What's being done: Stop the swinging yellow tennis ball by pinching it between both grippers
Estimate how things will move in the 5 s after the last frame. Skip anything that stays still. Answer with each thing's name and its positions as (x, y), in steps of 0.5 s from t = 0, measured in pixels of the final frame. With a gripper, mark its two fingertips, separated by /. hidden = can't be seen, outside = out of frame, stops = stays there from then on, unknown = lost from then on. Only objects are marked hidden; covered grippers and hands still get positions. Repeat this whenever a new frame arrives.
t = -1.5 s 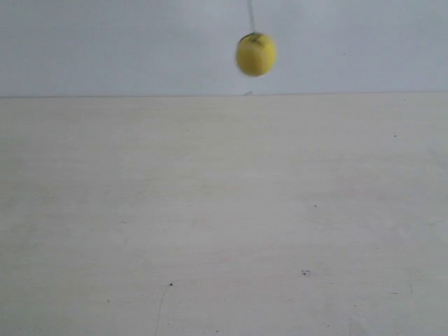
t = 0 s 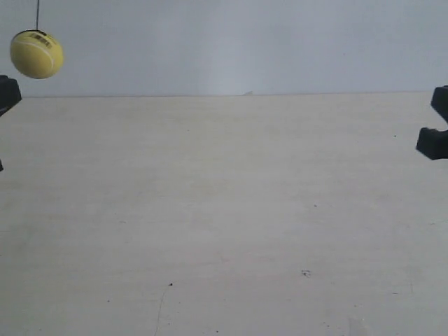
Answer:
yellow tennis ball: (36, 55) (176, 58) (203, 34) (95, 56) (239, 45) (207, 73) (203, 66) (219, 49) (208, 52) (200, 62) (204, 69)
robot's left gripper: (2, 80)/(5, 81) (5, 81)/(9, 82) (39, 99)/(42, 101) (53, 67)/(57, 69) (38, 35)/(42, 37) (91, 62)/(93, 64) (113, 68)/(116, 70) (133, 84)/(134, 86) (117, 71)/(118, 73) (113, 72)/(114, 74) (114, 59)/(115, 62)
robot's right gripper: (441, 92)/(441, 92) (404, 102)/(404, 102) (394, 93)/(394, 93) (362, 79)/(362, 79) (352, 54)/(352, 54) (323, 54)/(323, 54) (291, 74)/(291, 74) (255, 91)/(255, 91) (249, 84)/(249, 84) (252, 77)/(252, 77) (241, 70)/(241, 70)

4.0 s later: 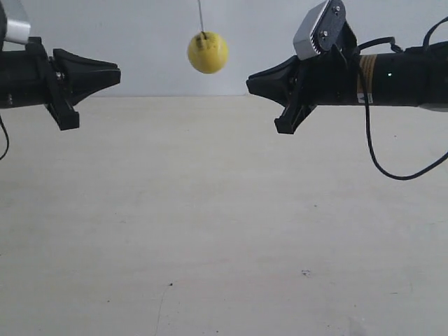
yellow tennis ball: (208, 52) (200, 62) (204, 69) (216, 73) (210, 76) (196, 72) (188, 80) (179, 81) (187, 71) (193, 72) (189, 77)
robot's left gripper: (117, 71)/(118, 73) (113, 72)/(114, 74) (114, 59)/(115, 62) (135, 72)/(136, 74) (153, 72)/(154, 74) (154, 76)/(155, 78) (154, 76)/(155, 78) (157, 76)/(158, 78) (170, 80)/(170, 82) (170, 75)/(170, 77) (170, 74)/(170, 76)
robot's right gripper: (249, 84)/(249, 84) (252, 77)/(252, 77) (241, 70)/(241, 70) (236, 58)/(236, 58) (236, 61)/(236, 61) (229, 80)/(229, 80) (226, 85)/(226, 85) (219, 79)/(219, 79) stops

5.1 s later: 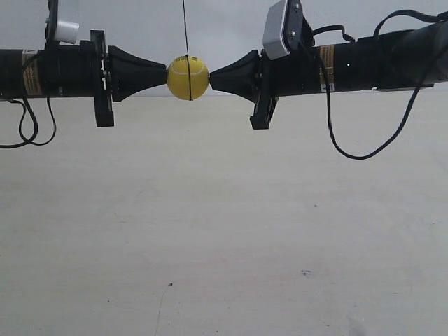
yellow tennis ball: (188, 78) (191, 80) (192, 81) (193, 81) (193, 87) (188, 94) (191, 80) (188, 97) (191, 90) (192, 85) (191, 91)
robot's left gripper: (170, 74)/(170, 76) (174, 79)/(174, 82) (175, 78)/(175, 80) (176, 78)/(177, 80) (171, 76)/(171, 78) (156, 72)/(157, 75) (156, 72)/(157, 75) (164, 81)/(164, 83) (171, 84)/(171, 87) stops
robot's right gripper: (210, 81)/(210, 81) (210, 83)/(210, 83) (211, 83)/(211, 83) (212, 83)/(212, 83) (228, 74)/(228, 74) (237, 69)/(237, 69) (237, 69)/(237, 69) (238, 76)/(238, 76) (224, 86)/(224, 86) (216, 95)/(216, 95) (215, 92)/(215, 92)

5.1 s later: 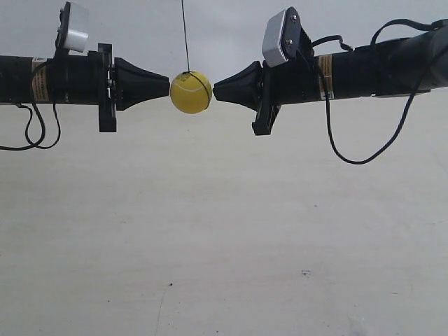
yellow tennis ball: (191, 92) (193, 98) (190, 96) (193, 96) (190, 95) (188, 91) (189, 88) (190, 80) (185, 78) (182, 81) (182, 86)
robot's left gripper: (171, 85)/(171, 87) (171, 85)/(171, 87) (171, 85)/(171, 87) (169, 80)/(170, 82) (150, 57)/(151, 59) outside/(124, 2) outside outside outside outside outside
robot's right gripper: (215, 92)/(215, 92) (215, 92)/(215, 92) (215, 92)/(215, 92) (217, 90)/(217, 90) (226, 79)/(226, 79) (235, 22)/(235, 22) outside outside outside outside (423, 104)/(423, 104)

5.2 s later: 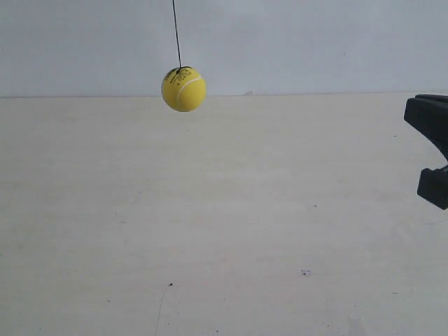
yellow tennis ball: (183, 89) (180, 89) (184, 90) (186, 94) (187, 97) (175, 89) (189, 103) (187, 105) (181, 106) (190, 111) (180, 108)
robot's right gripper: (408, 104)/(408, 104) (406, 103)/(406, 103) (435, 108)/(435, 108) outside outside outside outside stops

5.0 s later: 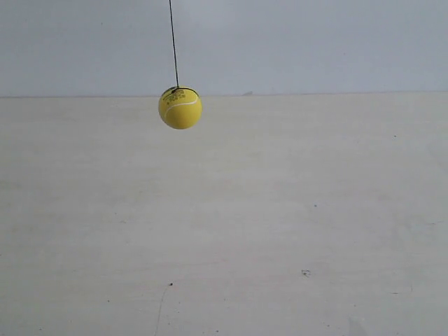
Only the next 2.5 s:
yellow tennis ball: (180, 108) (183, 117) (186, 126) (173, 127) (155, 125) (141, 125)

